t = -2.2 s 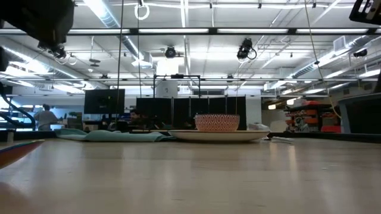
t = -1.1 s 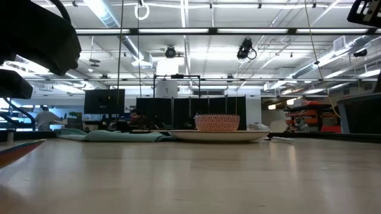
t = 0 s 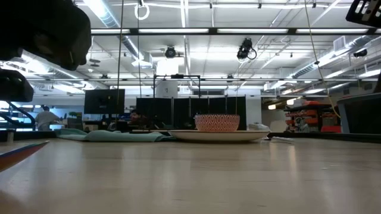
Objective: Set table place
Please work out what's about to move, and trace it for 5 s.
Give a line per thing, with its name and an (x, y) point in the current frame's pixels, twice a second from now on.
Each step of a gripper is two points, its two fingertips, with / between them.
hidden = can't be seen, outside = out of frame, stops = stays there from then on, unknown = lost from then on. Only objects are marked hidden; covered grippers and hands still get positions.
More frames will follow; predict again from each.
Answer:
iridescent table knife: (12, 158) (12, 158) (12, 158) (14, 157) hidden hidden hidden hidden (167, 17) (174, 48) (184, 86)
robot's left gripper: outside outside outside outside outside outside outside outside (174, 13)/(174, 13) (183, 43)/(183, 43) (191, 88)/(191, 88)

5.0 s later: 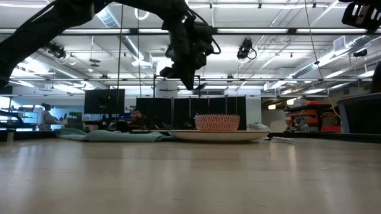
iridescent table knife: (185, 89) (187, 89) (189, 99) (190, 106) (187, 106) (191, 89) (193, 85) (191, 95) (191, 96) (196, 95) (203, 98)
robot's left gripper: (191, 89)/(191, 89) (195, 90)/(195, 90) (201, 101)/(201, 101) (199, 109)/(199, 109) (195, 109)/(195, 109) (209, 91)/(209, 91) (205, 92)/(205, 92) (202, 108)/(202, 108) (193, 106)/(193, 106) (211, 98)/(212, 98) (211, 109)/(212, 109)
robot's right gripper: outside outside/(342, 2) outside/(331, 8) (329, 1)/(328, 10) stops

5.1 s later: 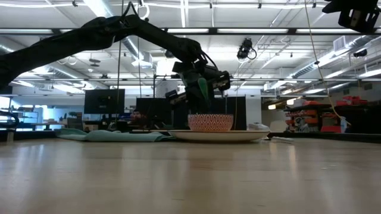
iridescent table knife: (204, 98) (204, 101) (205, 103) (208, 110) (208, 110) (208, 110) (208, 110) (210, 110) (214, 110) stops
red and white patterned bowl: (211, 123) (211, 123) (211, 123) (211, 123) (211, 123) (211, 123) (211, 123) (213, 123) (218, 123) stops
robot's left gripper: (211, 110)/(211, 110) (209, 112)/(211, 111) (209, 111)/(211, 110) (208, 109)/(213, 107) (190, 84)/(193, 82) (171, 101)/(172, 100) (183, 112)/(184, 111) (179, 123)/(180, 122) (194, 123)/(195, 122) (190, 123)/(192, 122) (184, 65)/(185, 64)

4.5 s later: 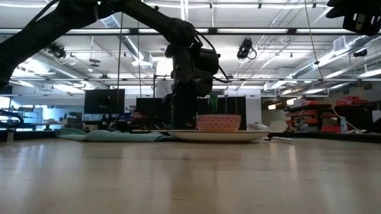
robot's left gripper: (190, 123)/(192, 122) (184, 65)/(185, 64) outside outside outside outside outside outside outside outside outside
robot's right gripper: (332, 7)/(331, 16) (332, 7)/(331, 16) (340, 5)/(339, 14) outside outside outside outside outside outside outside outside

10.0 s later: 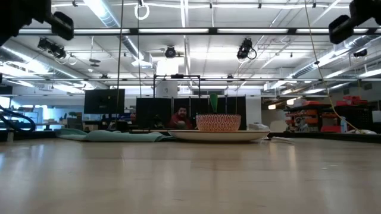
robot's left gripper: outside (65, 8)/(61, 5) (65, 18)/(62, 16) stops
robot's right gripper: outside (321, 29)/(316, 35) (325, 27)/(318, 34) (340, 24)/(331, 30) stops

